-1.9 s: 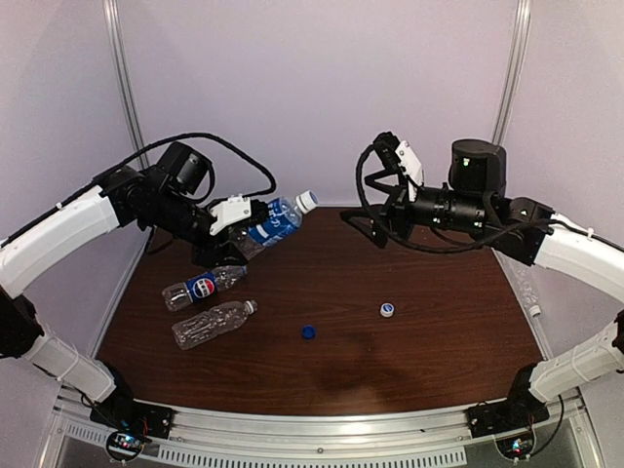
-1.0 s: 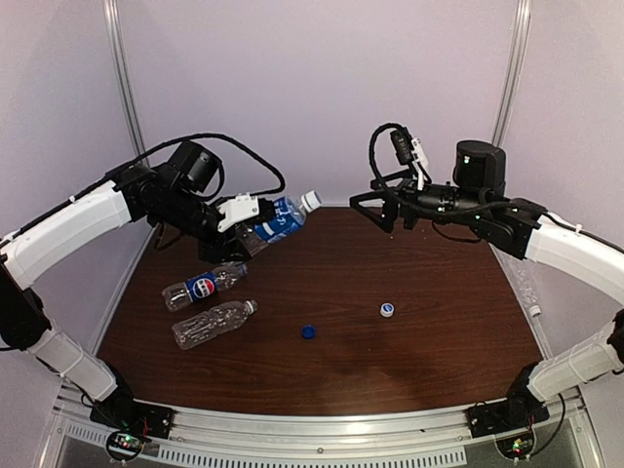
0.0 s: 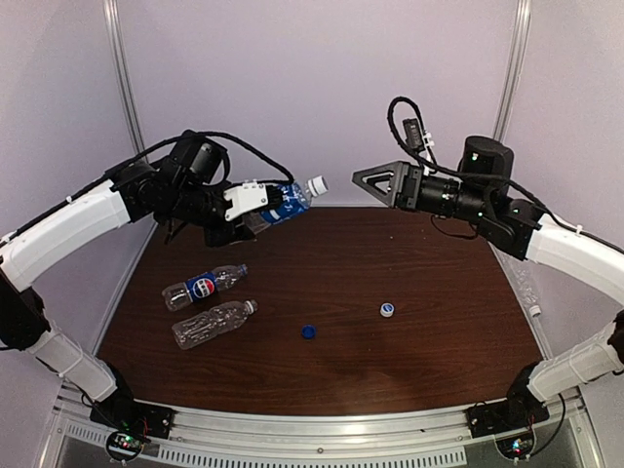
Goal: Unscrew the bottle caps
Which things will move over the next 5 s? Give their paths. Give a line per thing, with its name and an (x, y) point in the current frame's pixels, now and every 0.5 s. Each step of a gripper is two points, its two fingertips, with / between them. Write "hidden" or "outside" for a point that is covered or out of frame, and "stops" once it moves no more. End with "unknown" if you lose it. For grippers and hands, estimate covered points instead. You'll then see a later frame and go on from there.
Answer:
clear bottle with blue label: (279, 208) (286, 212) (286, 212) (285, 214) (288, 223) (298, 237) (294, 236) (294, 235) (294, 235) (287, 244) (271, 271)
white bottle cap with blue top: (318, 186) (329, 195) (329, 196) (328, 200) (333, 208) (348, 224) (356, 226) (357, 226) (357, 199) hidden (431, 282)
robot's left gripper: (250, 215)/(253, 237) (255, 213)/(258, 237) (255, 213)/(258, 237) (255, 215)/(257, 239) (265, 231)/(265, 255) (274, 240)/(272, 265) (267, 239)/(266, 262) (267, 239)/(266, 263) (267, 240)/(266, 263) (257, 250)/(256, 273) (242, 279)/(241, 300)
robot's right gripper: (353, 178)/(366, 183) (331, 181)/(343, 186) (327, 191)/(338, 196) (326, 197)/(330, 200) (337, 221)/(340, 212) (349, 234)/(350, 217) (352, 237)/(353, 219) (353, 235)/(354, 218) (353, 213)/(357, 197) (416, 240)/(426, 237) (424, 290)/(433, 288)

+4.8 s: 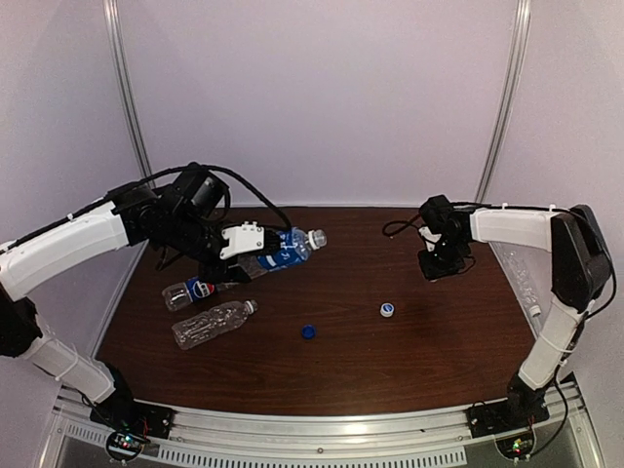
clear bottle with blue label: (277, 254) (259, 308) (247, 344) (241, 356) (237, 356) (233, 354) stops
white bottle cap with blue top: (433, 278) (428, 291) stops
clear unlabelled bottle: (523, 279) (523, 279) (523, 279) (523, 279) (523, 279) (523, 279) (523, 279) (523, 279) (523, 279) (521, 282) (519, 265)
white bottle cap with blue top: (534, 311) (534, 311) (534, 311) (534, 311) (534, 311) (534, 311) (534, 311) (534, 311) (534, 311) (534, 313) (532, 297)
robot's left gripper: (249, 258)/(249, 281) (228, 317)/(226, 336) (221, 350)/(219, 367) (212, 351)/(211, 376) (213, 347)/(213, 375) (227, 333)/(220, 365) (233, 316)/(225, 351) (238, 314)/(230, 348) stops
robot's right gripper: (428, 276)/(437, 274) (423, 294)/(432, 291) (415, 295)/(437, 290) (415, 294)/(439, 288) (415, 291)/(440, 285) (451, 253)/(478, 251) (513, 255)/(536, 246) (507, 264)/(528, 254) (510, 276)/(529, 265) (515, 279)/(528, 272) (512, 263)/(525, 256)

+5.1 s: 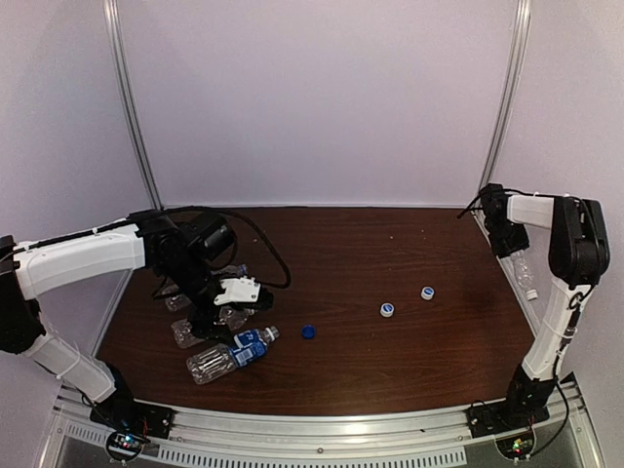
clear unlabelled bottle: (519, 262) (457, 232) (393, 283) (376, 326) (373, 337) (366, 341) (345, 351) (348, 350) (358, 345) (364, 343) (359, 334)
white bottle cap with blue top: (531, 294) (465, 273) (415, 328) (404, 364) (401, 371) (395, 375) (372, 389) (372, 389) (379, 386) (378, 385) (374, 377)
robot's left gripper: (241, 310)/(233, 345) (242, 294)/(235, 331) (244, 270)/(239, 310) (245, 273)/(239, 312) (244, 277)/(238, 316) stops
robot's right gripper: (511, 253)/(524, 248) (445, 217)/(460, 215) (365, 269)/(379, 264) (361, 323)/(375, 317) (346, 337)/(375, 322) (352, 319)/(388, 302) (376, 347)/(413, 335) (341, 365)/(378, 347) (348, 381)/(385, 361) (357, 377)/(388, 358) (359, 370)/(380, 358)

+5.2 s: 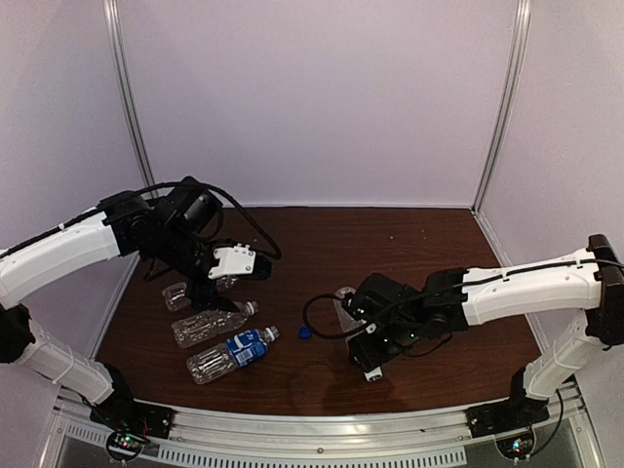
clear unlabelled bottle: (356, 330) (317, 293) (290, 283) (283, 285) (280, 293) (258, 236) (254, 241) (252, 246) (252, 246) (250, 258) (252, 257)
white bottle cap with blue top: (372, 373) (345, 340) (327, 333) (320, 333) (318, 339) (302, 224) (298, 218) (295, 218) (295, 218) (296, 228) (299, 236)
robot's left gripper: (244, 273)/(237, 312) (268, 227)/(257, 277) (279, 236)/(263, 277) (280, 253)/(267, 282) (275, 267)/(266, 286) (243, 235)/(243, 259) (241, 247)/(243, 268) (241, 245)/(244, 266) (242, 245)/(244, 266) (243, 256)/(242, 278) (247, 259)/(245, 281)
robot's right gripper: (352, 360)/(372, 349) (307, 310)/(325, 301) (293, 320)/(308, 309) (286, 321)/(302, 309) (284, 318)/(312, 294) (325, 230)/(355, 211) (294, 215)/(318, 206) (293, 215)/(314, 209) (293, 219)/(302, 217) (296, 238)/(300, 226) (304, 254)/(303, 215)

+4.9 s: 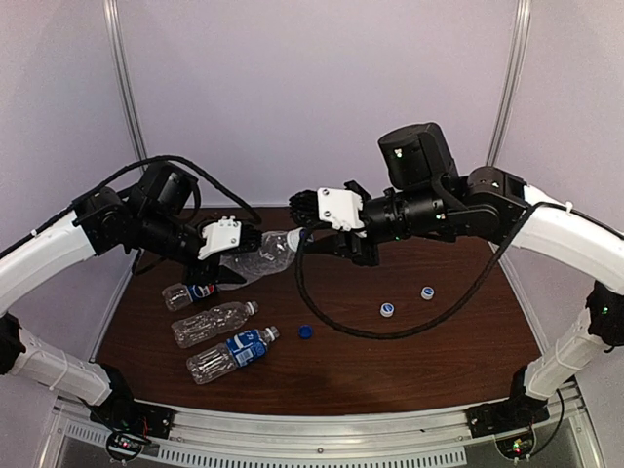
clear unlabelled bottle: (252, 259) (254, 251) (254, 245) (254, 245) (256, 252) (256, 255) (254, 241) (253, 234) (253, 234) (253, 236) (252, 245)
white bottle cap with blue top: (298, 239) (299, 227) (298, 219) (299, 218) (303, 228) (304, 232) (299, 218) (298, 211) (297, 211) (297, 214) (298, 224)
robot's left gripper: (246, 259)/(244, 281) (246, 252)/(245, 274) (244, 243)/(245, 265) (244, 242)/(245, 263) (246, 249)/(246, 271) (251, 256)/(249, 278) (243, 241)/(244, 263) (241, 232)/(244, 254) (241, 233)/(244, 254) (241, 234)/(243, 256) (241, 245)/(243, 266)
robot's right gripper: (303, 246)/(303, 229) (295, 225)/(317, 179) (296, 213)/(322, 211) (295, 218)/(304, 217) (297, 235)/(303, 224) (305, 251)/(305, 231) (295, 224)/(323, 194) (289, 203)/(319, 203) (294, 201)/(314, 203) (292, 209)/(304, 211) (293, 226)/(300, 220)

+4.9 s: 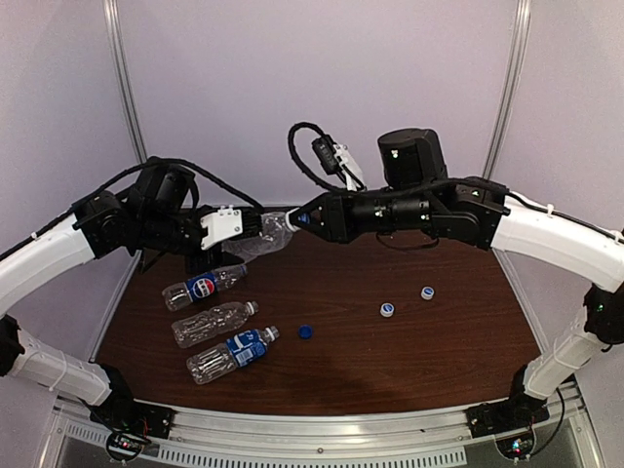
clear unlabelled bottle: (251, 241) (256, 260) (257, 264) (257, 261) (250, 257) (243, 254) (243, 252) (244, 254) (247, 262) stops
white bottle cap with blue top: (296, 219) (304, 242) (306, 247) (304, 243) (295, 237) (287, 234) (287, 232) (289, 232) (295, 242) stops
robot's left gripper: (240, 240)/(242, 262) (249, 263)/(247, 285) (250, 264)/(247, 285) (246, 260)/(245, 280) (235, 256)/(237, 275) (229, 254)/(231, 272) (229, 254)/(231, 272) (230, 252)/(232, 270) (239, 261)/(239, 280) (238, 267)/(237, 285) (234, 262)/(234, 280)
robot's right gripper: (292, 220)/(300, 217) (306, 255)/(306, 239) (308, 260)/(307, 242) (298, 259)/(315, 208) (308, 200)/(339, 206) (287, 221)/(319, 225) (285, 234)/(299, 237) (285, 236)/(293, 234) (300, 252)/(301, 236) (300, 266)/(297, 233) (289, 234)/(313, 205)

